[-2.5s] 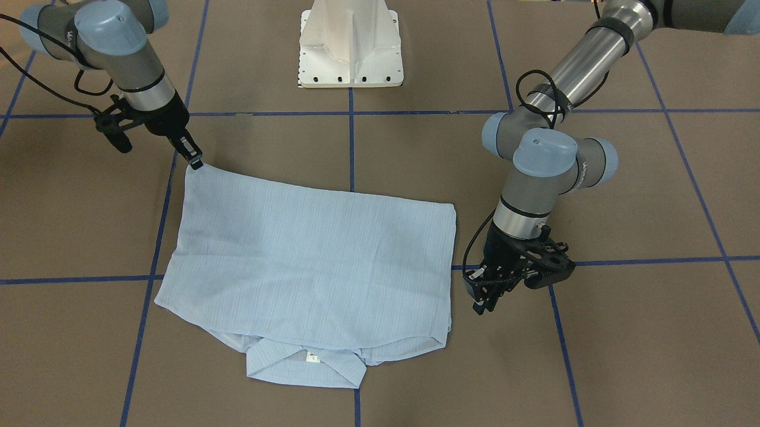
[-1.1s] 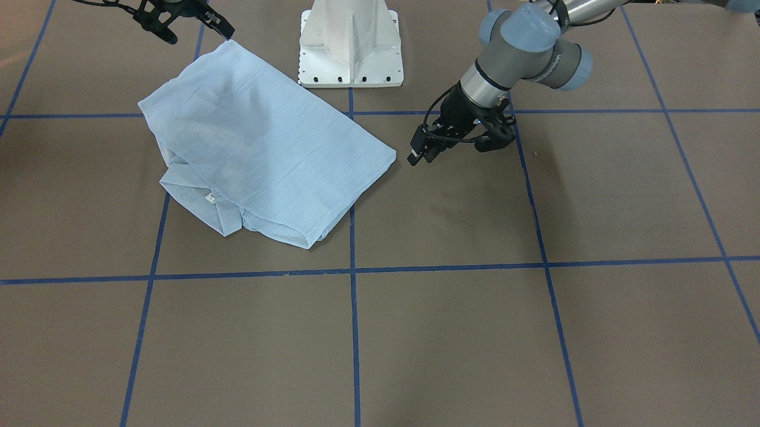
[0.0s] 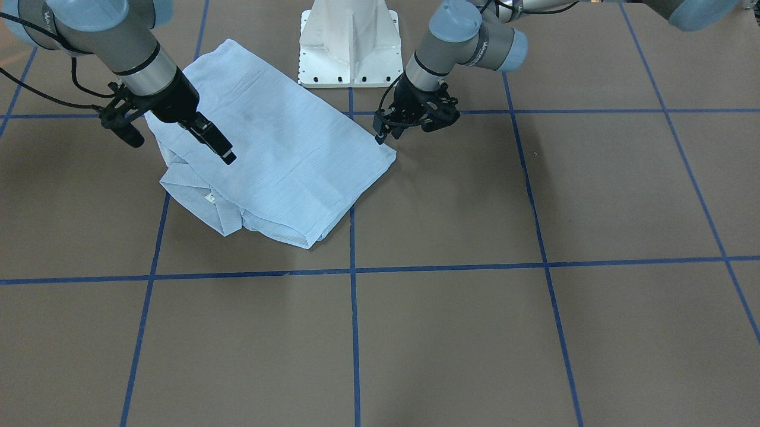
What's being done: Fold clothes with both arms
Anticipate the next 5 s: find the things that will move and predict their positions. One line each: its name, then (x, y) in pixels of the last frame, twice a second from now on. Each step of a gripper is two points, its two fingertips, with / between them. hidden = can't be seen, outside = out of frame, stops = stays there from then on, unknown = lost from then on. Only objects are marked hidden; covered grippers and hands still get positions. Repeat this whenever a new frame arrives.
light blue shirt: (261, 148) (261, 148) (281, 177) (302, 208) (314, 227) (317, 229) stops
robot's left gripper: (393, 138)/(377, 143) (387, 150)/(375, 154) (393, 178)/(393, 178) (404, 267)/(404, 267) (399, 334)/(398, 334) (412, 344)/(395, 349) (444, 293)/(421, 297) (453, 269)/(430, 272) (454, 267)/(432, 270) stops
robot's right gripper: (233, 161)/(207, 142) (229, 173)/(203, 154) (228, 173)/(203, 153) (227, 174)/(202, 154) (226, 179)/(201, 158) (232, 176)/(206, 157) (266, 162)/(241, 144) (292, 142)/(272, 122) (297, 129)/(279, 109) (295, 133)/(278, 112) (293, 136)/(278, 117)

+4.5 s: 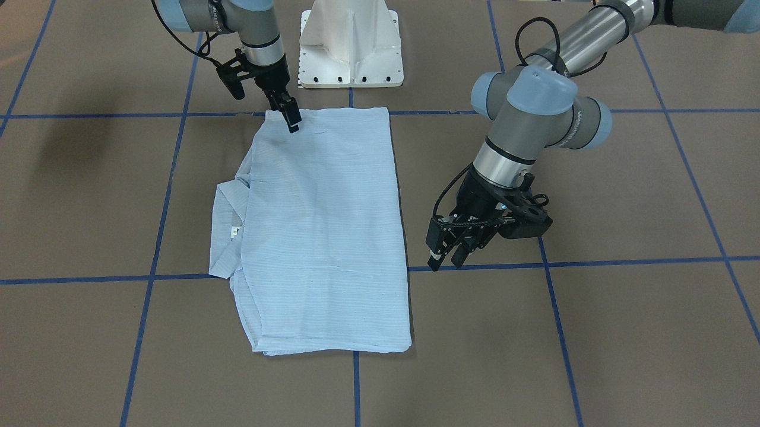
light blue shirt: (319, 232) (319, 232) (319, 232) (319, 232) (319, 232) (319, 232) (319, 232) (319, 227) (319, 219) (318, 211) (320, 229)
robot's left gripper: (454, 266)/(432, 269) (459, 266)/(437, 269) (459, 266)/(438, 269) (457, 263)/(436, 266) (439, 204)/(421, 207) (398, 133)/(383, 138) (390, 113)/(376, 118) (385, 115)/(379, 117) (377, 109)/(377, 109) (367, 72)/(367, 72) (374, 124)/(374, 124)
robot's right gripper: (295, 133)/(278, 112) (293, 136)/(278, 117) (293, 135)/(283, 122) (287, 128)/(287, 128) (285, 122)/(285, 122) (283, 121)/(283, 120) (283, 121)/(283, 120) (284, 120)/(283, 120) (283, 116)/(283, 116) (272, 95)/(272, 94) (277, 141)/(276, 141)

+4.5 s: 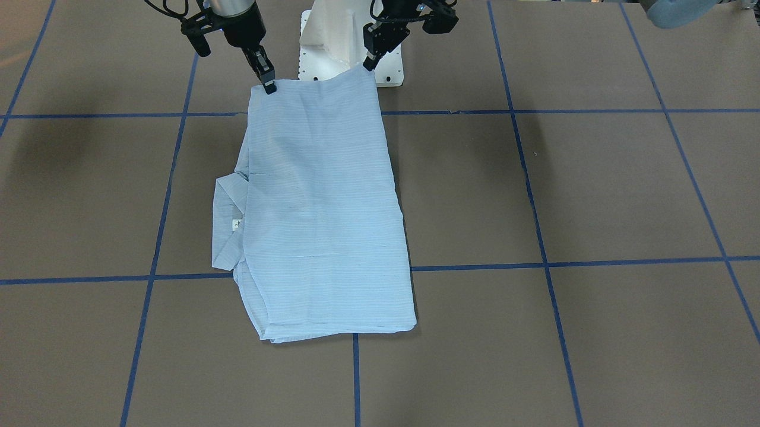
light blue shirt: (318, 211) (320, 229) (322, 247) (323, 263) (322, 267) stops
robot's left gripper: (367, 72)/(367, 72) (374, 124)/(374, 124) (384, 208)/(384, 209) (401, 279)/(401, 279) (420, 315)/(419, 315) (444, 311)/(413, 326) (468, 297)/(432, 306) (556, 267)/(516, 262) (698, 218)/(653, 204) outside/(750, 153) outside
robot's right gripper: (272, 95)/(272, 94) (277, 141)/(276, 141) (274, 220)/(274, 219) (276, 284)/(276, 284) (278, 322)/(273, 318) (273, 347)/(244, 327) (223, 353)/(182, 332) (95, 333)/(47, 326) outside outside outside

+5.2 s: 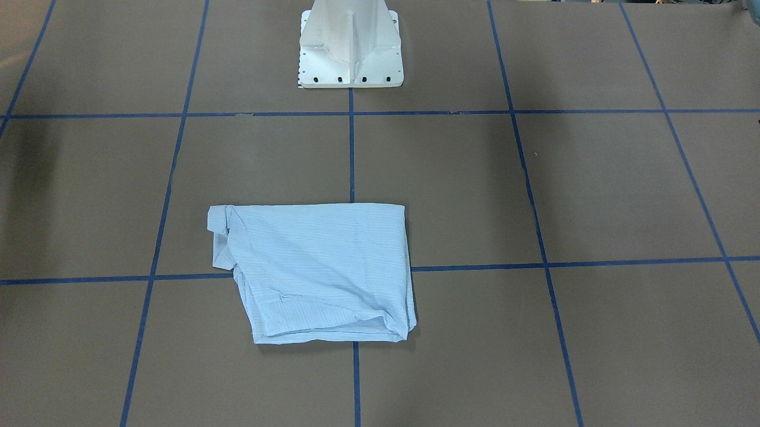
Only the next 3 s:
robot's left gripper: outside outside/(759, 123) outside/(759, 125) outside/(759, 125) outside/(758, 124) outside/(754, 113) outside/(755, 117)

